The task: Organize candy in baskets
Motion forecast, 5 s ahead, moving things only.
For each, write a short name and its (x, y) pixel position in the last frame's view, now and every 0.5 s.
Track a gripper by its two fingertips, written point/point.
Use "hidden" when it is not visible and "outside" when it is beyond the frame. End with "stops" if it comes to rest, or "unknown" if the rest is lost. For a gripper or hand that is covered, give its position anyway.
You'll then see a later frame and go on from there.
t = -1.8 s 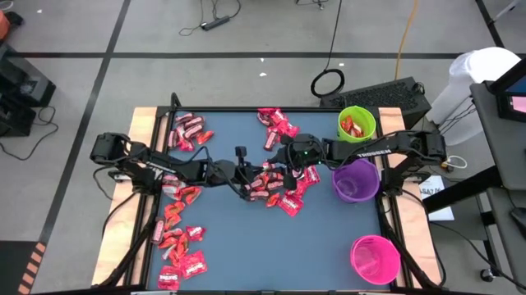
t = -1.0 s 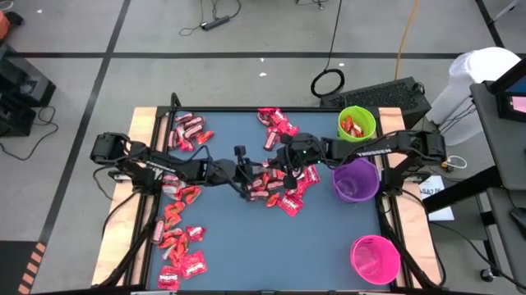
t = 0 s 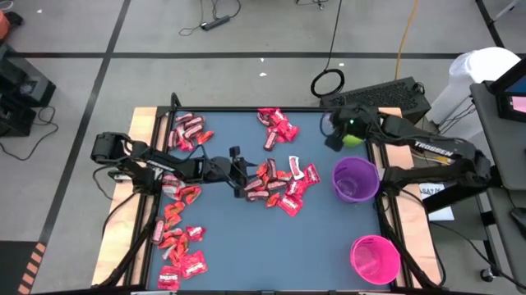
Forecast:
small red candy packet: (329, 117) hidden hidden hidden (353, 120) stops
orange-red wrapped candy: (261, 170) (261, 170) (261, 170) (261, 170) (261, 170) (261, 170) (261, 170) (263, 170) (264, 170) (275, 157) (304, 138)
robot's right gripper: (332, 119)/(332, 119) (352, 114)/(353, 114) (353, 117)/(359, 112) (310, 128)/(315, 120) (281, 149)/(283, 140) (265, 163)/(267, 154) (262, 168)/(264, 160) (264, 165)/(264, 164) (265, 162)/(265, 162) (273, 150)/(273, 150) (307, 130)/(307, 130)

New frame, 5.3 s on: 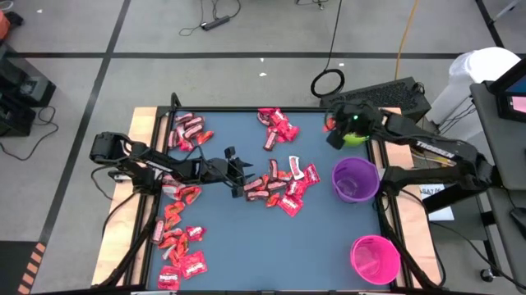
orange-red wrapped candy: (330, 124) hidden hidden (353, 126) hidden (351, 125) (351, 125) (351, 125) (351, 125) hidden hidden
red wrapped candy: (284, 175) (284, 175) (284, 175) (284, 175) (284, 175) (284, 175) (284, 175) (284, 175) (284, 168) (308, 139) (334, 117)
robot's right gripper: (333, 118)/(333, 118) (356, 109)/(356, 109) (356, 115)/(357, 113) (330, 119)/(335, 113) (300, 141)/(302, 133) (284, 167)/(285, 159) (285, 179)/(286, 171) (286, 178)/(286, 173) (287, 172)/(287, 169) (308, 143)/(309, 140) (335, 122)/(337, 120)

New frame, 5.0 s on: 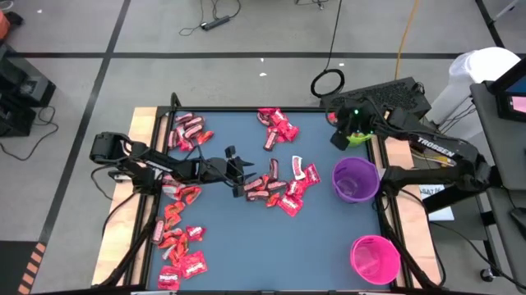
red wrapped candy: (334, 117) hidden hidden (355, 130) hidden hidden hidden (356, 129) stops
brown mini chocolate bar: (254, 184) (254, 184) (254, 184) (254, 184) (254, 184) (250, 172) (246, 159) (242, 147) stops
brown mini chocolate bar: (258, 195) (258, 195) (258, 195) (258, 195) (258, 195) (256, 192) (253, 189) (251, 186) (250, 186) (249, 185) hidden
robot's left gripper: (254, 165)/(256, 173) (254, 165)/(256, 173) (254, 165)/(256, 173) (254, 165)/(256, 174) (256, 186)/(254, 194) (248, 165)/(250, 172) (257, 168)/(258, 176) (256, 175)/(258, 182) (259, 173)/(261, 178) (262, 172)/(262, 174) (265, 181)/(265, 183)
robot's right gripper: (335, 122)/(337, 120) (350, 121)/(353, 118) (350, 121)/(357, 116) (321, 123)/(326, 115) (296, 149)/(297, 137) (288, 169)/(286, 156) (282, 169)/(281, 155) (277, 174)/(276, 160) (274, 177)/(272, 164) stops

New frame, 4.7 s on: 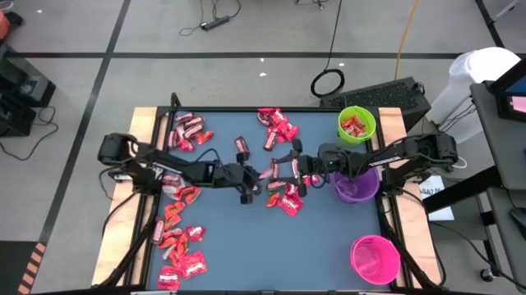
red and white wrapped candy: (265, 174) (267, 179) (268, 178) (274, 171) (302, 136) (338, 115) hidden hidden hidden (359, 130) (359, 130)
robot's right gripper: (274, 178)/(273, 164) (273, 185)/(271, 170) (271, 180)/(270, 175) (271, 177)/(270, 175) (295, 144)/(296, 142) (345, 112)/(346, 111) (359, 119)/(361, 118) (355, 122)/(361, 119) (319, 132)/(325, 123) (288, 167)/(289, 156) (279, 193)/(277, 182)

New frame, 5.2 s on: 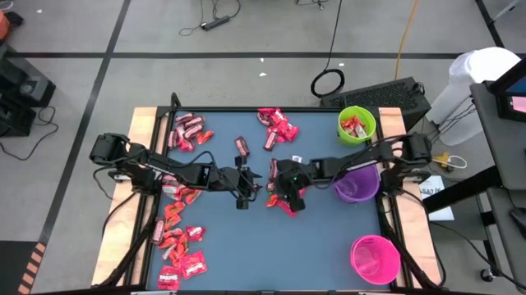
orange-red wrapped candy: (273, 199) (273, 199) (271, 201) (286, 175) (305, 142) hidden hidden hidden hidden (351, 124) (351, 124)
robot's left gripper: (262, 177)/(262, 186) (262, 177)/(262, 186) (262, 177)/(262, 186) (261, 177)/(262, 186) (261, 177)/(262, 186) (262, 177)/(262, 186) (262, 177)/(262, 186) (262, 177)/(262, 186) (264, 176)/(265, 185) (264, 178)/(264, 187) (248, 174)/(248, 183)
robot's right gripper: (276, 198)/(273, 187) (276, 203)/(272, 194) (274, 199)/(274, 198) (283, 183)/(282, 181) (310, 142)/(310, 140) (344, 119)/(345, 117) (358, 118)/(359, 117) (352, 123)/(358, 117) (314, 138)/(317, 130) (294, 171)/(294, 162) (280, 190)/(278, 177)

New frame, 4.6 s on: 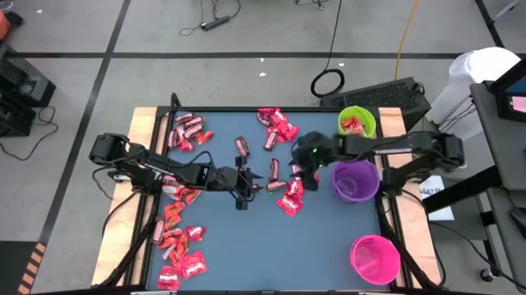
brown mini chocolate bar: (276, 185) (276, 186) (280, 184) (297, 175) (324, 170) (349, 169) (354, 177) (353, 183) stops
robot's left gripper: (262, 178)/(262, 187) (246, 174)/(246, 183) stops
robot's right gripper: (289, 177)/(288, 167) (279, 190)/(277, 178) (277, 188)/(276, 183) (290, 178)/(290, 174) (328, 176)/(328, 173) (356, 174)/(358, 172) (351, 177)/(355, 171) (308, 165)/(310, 154) (288, 175)/(288, 160) (277, 181)/(274, 168) (276, 175)/(275, 165)

